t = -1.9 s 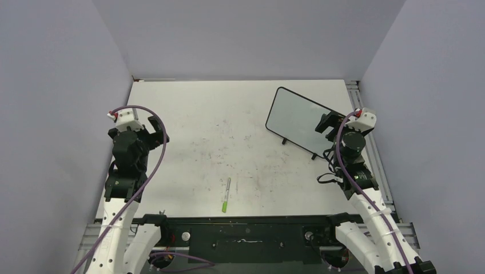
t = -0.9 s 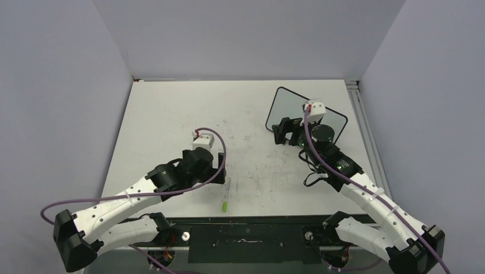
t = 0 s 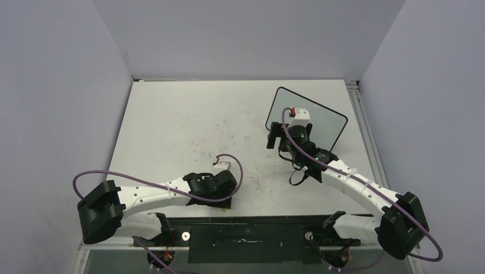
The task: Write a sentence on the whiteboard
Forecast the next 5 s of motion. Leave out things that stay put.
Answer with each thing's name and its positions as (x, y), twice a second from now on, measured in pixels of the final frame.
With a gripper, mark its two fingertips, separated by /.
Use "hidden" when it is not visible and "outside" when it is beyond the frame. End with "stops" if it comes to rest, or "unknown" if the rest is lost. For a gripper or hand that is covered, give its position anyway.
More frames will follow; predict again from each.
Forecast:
white marker: hidden hidden hidden (236, 160) (239, 172) (242, 173) (242, 174) (242, 173) (241, 162) (238, 138) (231, 140)
green marker cap: (224, 207) hidden hidden hidden hidden hidden hidden hidden (227, 160) (223, 136) (216, 138)
robot's left gripper: (216, 202)/(228, 203) (218, 204)/(224, 205) (216, 198)/(218, 199) (224, 171)/(225, 172) (229, 180)/(230, 182) (229, 181)/(230, 182) (230, 182)/(231, 184) (230, 183)/(231, 184) (213, 159)/(227, 176) (208, 137)/(215, 146) (215, 143)/(217, 154)
robot's right gripper: (269, 136)/(292, 136) (278, 143)/(299, 147) (274, 142)/(295, 144) (263, 141)/(276, 140) (243, 164)/(250, 161) (243, 170)/(246, 168) (243, 174)/(246, 172) (244, 174)/(245, 173) (244, 165)/(245, 165) (246, 138)/(247, 136) (238, 141)/(239, 139)

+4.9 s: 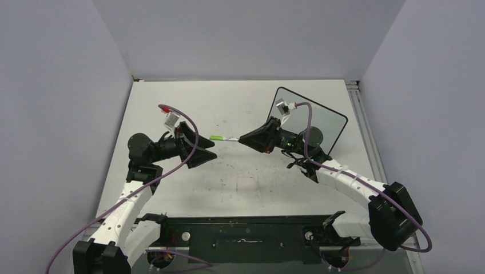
white marker: (231, 139) (228, 144) (226, 147) (228, 149) (234, 144) (250, 133) (268, 122) (282, 117) (286, 118) (287, 119) (298, 107)
green marker cap: (217, 138) (213, 143) (212, 147) (213, 148) (211, 147) (219, 155) (229, 165) hidden hidden (230, 191) (230, 191)
robot's left gripper: (214, 143)/(216, 154) (215, 145)/(216, 152) (214, 145)/(215, 150) (214, 148)/(214, 149) (212, 146)/(213, 147) (211, 141)/(212, 143) (234, 175)/(236, 176) (232, 188)/(233, 188) (227, 189)/(230, 191) (220, 182)/(232, 187) (246, 147)/(260, 153)
robot's right gripper: (239, 140)/(240, 138) (234, 143)/(235, 142) (234, 147)/(234, 145) (234, 148)/(235, 146) (243, 143)/(243, 141) (258, 132)/(259, 130) (272, 124)/(274, 123) (285, 119)/(288, 118) (288, 120)/(291, 119) (290, 122)/(293, 121) (299, 109)/(303, 109)

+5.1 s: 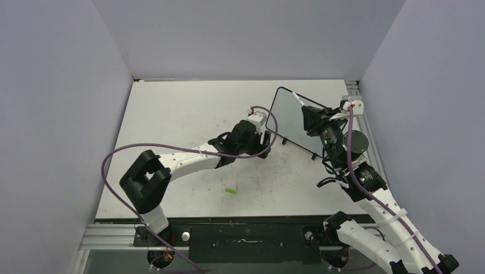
white marker: (302, 103) (309, 103) (314, 104) (314, 104) (314, 104) (314, 105) (314, 105) (311, 107) stops
black-framed whiteboard: (305, 122) (305, 122) (305, 122) (305, 122) (304, 122) (295, 125) (269, 131) (260, 138) stops
robot's left gripper: (255, 143)/(269, 148) (273, 138)/(284, 141) (282, 138)/(291, 142) (282, 141)/(288, 144) (283, 140)/(286, 141) (276, 143)/(279, 144) (252, 152)/(255, 153) (244, 162)/(247, 162) (242, 165)/(253, 167) (221, 149)/(240, 152) (205, 139)/(219, 141)
robot's right gripper: (304, 107)/(307, 106) (312, 106)/(315, 106) (316, 107)/(320, 107) (316, 107)/(320, 108) (315, 108)/(319, 108) (315, 108)/(319, 109) (315, 108)/(319, 109) (312, 110)/(315, 110) stops

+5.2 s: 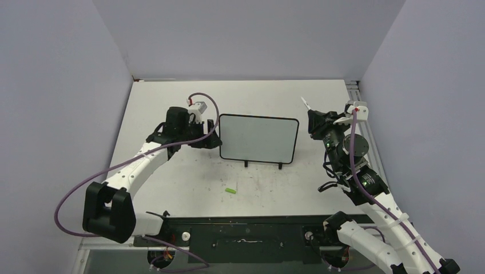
white marker: (309, 108) (309, 108) (308, 108) (308, 109) (308, 109) (304, 111) (293, 115) (278, 125) (268, 133) (259, 140) (248, 148)
robot's left gripper: (207, 141)/(221, 142) (216, 138)/(229, 140) (221, 137)/(234, 140) (223, 138)/(236, 141) (225, 140)/(238, 143) (224, 139)/(239, 144) (216, 130)/(230, 135) (223, 120)/(233, 125) (228, 124)/(233, 126) (228, 127)/(230, 128) (228, 134)/(230, 135)
robot's right gripper: (310, 111)/(314, 111) (309, 111)/(313, 111) (309, 111)/(313, 111) (309, 111)/(313, 111) (309, 111)/(312, 111) (309, 111)/(313, 111) (301, 114)/(304, 114) (278, 132)/(280, 130) (273, 135)/(276, 133) (263, 142)/(265, 141) (252, 149)/(255, 147)

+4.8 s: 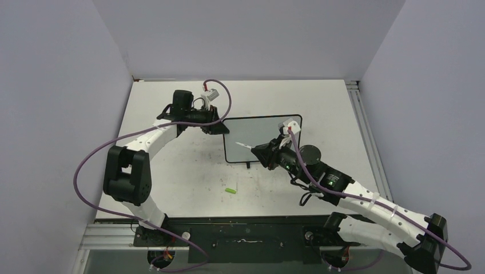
robot's left gripper: (228, 130)/(229, 131) (227, 138)/(230, 140) (227, 138)/(228, 139) (228, 139)/(229, 140) stops
robot's right gripper: (253, 148)/(256, 147) (249, 149)/(252, 148) (243, 149)/(246, 148) (243, 145)/(247, 144) (242, 143)/(246, 142) (243, 141)/(246, 139) (242, 141)/(245, 140) (242, 142)/(245, 140) (244, 140)/(247, 139) (248, 138)/(252, 137) (248, 139)/(251, 138)

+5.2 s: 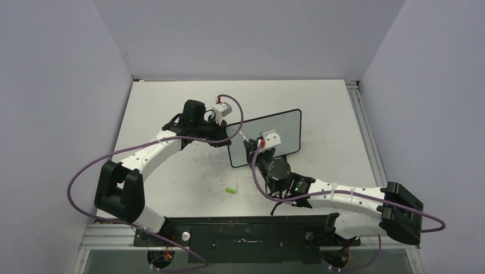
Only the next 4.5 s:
white marker: (248, 141) (246, 143) (243, 144) (242, 145) (243, 145) (243, 147) (244, 153) (246, 153) (252, 143) (249, 142)
robot's right gripper: (245, 141)/(249, 140) (244, 143)/(247, 142) (241, 144)/(245, 142) (240, 143)/(244, 141) (241, 143)/(244, 141) (242, 147)/(246, 145) (245, 154)/(248, 153) (246, 155)/(249, 153) (250, 145)/(253, 144) (249, 143)/(252, 142)

